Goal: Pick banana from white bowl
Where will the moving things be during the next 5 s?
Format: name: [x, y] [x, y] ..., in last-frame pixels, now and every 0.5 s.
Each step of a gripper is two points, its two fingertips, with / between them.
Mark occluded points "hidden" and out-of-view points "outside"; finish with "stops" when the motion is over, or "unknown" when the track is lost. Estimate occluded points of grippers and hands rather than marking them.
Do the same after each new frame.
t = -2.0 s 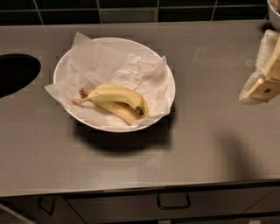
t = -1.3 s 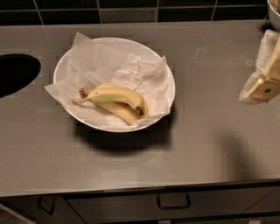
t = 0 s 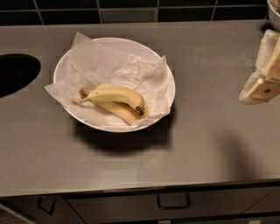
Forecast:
robot gripper: [246, 100]/[253, 0] [200, 111]/[208, 2] [188, 114]/[196, 5] [188, 114]/[196, 5] [188, 114]/[196, 5] [173, 116]/[180, 14] [128, 123]/[133, 39] [125, 120]/[130, 39] [116, 111]/[122, 41] [120, 112]/[126, 50] [126, 118]/[133, 59]

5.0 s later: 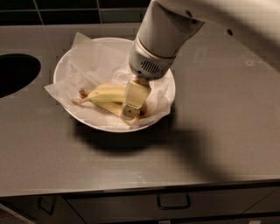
robot gripper: [126, 118]/[133, 59] [122, 116]/[128, 59] [117, 114]/[123, 60] [113, 113]/[120, 61] [111, 115]/[117, 64] [111, 115]/[115, 67] [112, 113]/[115, 71] [113, 108]/[115, 76] [113, 104]/[115, 79] [114, 101]/[115, 83] [116, 100]/[118, 84]

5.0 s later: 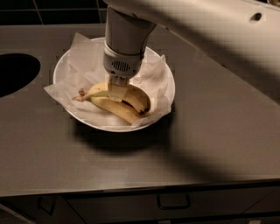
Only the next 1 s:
yellow banana: [117, 93] [122, 97] [129, 96]
robot gripper: [116, 100]/[118, 84] [121, 104]/[124, 85] [129, 104]/[133, 83]

